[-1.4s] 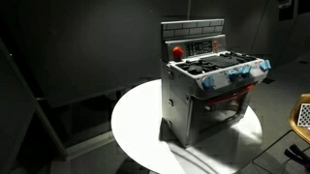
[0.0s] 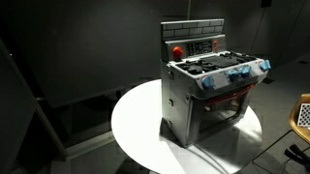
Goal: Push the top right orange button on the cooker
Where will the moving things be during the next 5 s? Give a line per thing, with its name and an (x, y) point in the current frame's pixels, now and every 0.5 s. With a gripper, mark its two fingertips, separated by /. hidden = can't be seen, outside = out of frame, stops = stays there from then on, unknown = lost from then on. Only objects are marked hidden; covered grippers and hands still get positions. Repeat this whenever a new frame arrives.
black robot gripper: (263, 7)/(270, 5) (259, 5)/(271, 3) (254, 4)/(271, 0) (249, 4)/(269, 0) (241, 9)/(262, 4) (241, 22)/(261, 18) (236, 31)/(257, 28) (230, 37)/(250, 34) (225, 42)/(244, 38) (221, 44)/(239, 40) (219, 44)/(236, 40)

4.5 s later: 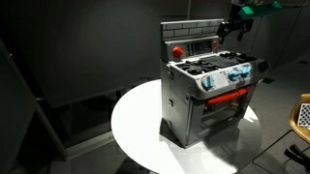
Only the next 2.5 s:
black robot gripper: (221, 44)/(239, 40) (219, 44)/(236, 40) (217, 44)/(235, 40) (217, 44)/(234, 40) (218, 40)/(236, 37) (219, 36)/(238, 34)

